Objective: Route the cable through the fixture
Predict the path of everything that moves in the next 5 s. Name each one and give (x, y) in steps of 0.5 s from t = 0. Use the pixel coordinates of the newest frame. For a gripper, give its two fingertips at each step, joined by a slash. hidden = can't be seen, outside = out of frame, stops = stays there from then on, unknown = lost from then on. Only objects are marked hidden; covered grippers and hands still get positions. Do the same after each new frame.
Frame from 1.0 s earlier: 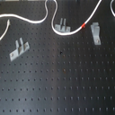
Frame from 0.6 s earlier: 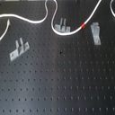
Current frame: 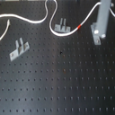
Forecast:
white cable with red tape: (52, 19) (52, 20) (51, 22) (51, 22) (51, 23) (51, 23) (51, 23) (51, 23) (51, 23) (50, 24) (49, 26)
robot gripper: (108, 6)/(109, 7) (98, 16)/(100, 16) (89, 23)/(91, 23) (88, 26)/(90, 26) (89, 27)/(90, 27) (88, 27)/(90, 27) (88, 28)/(90, 28) (89, 30)/(90, 30) (87, 31)/(89, 31) (85, 35)/(87, 35) (81, 36)/(83, 36)

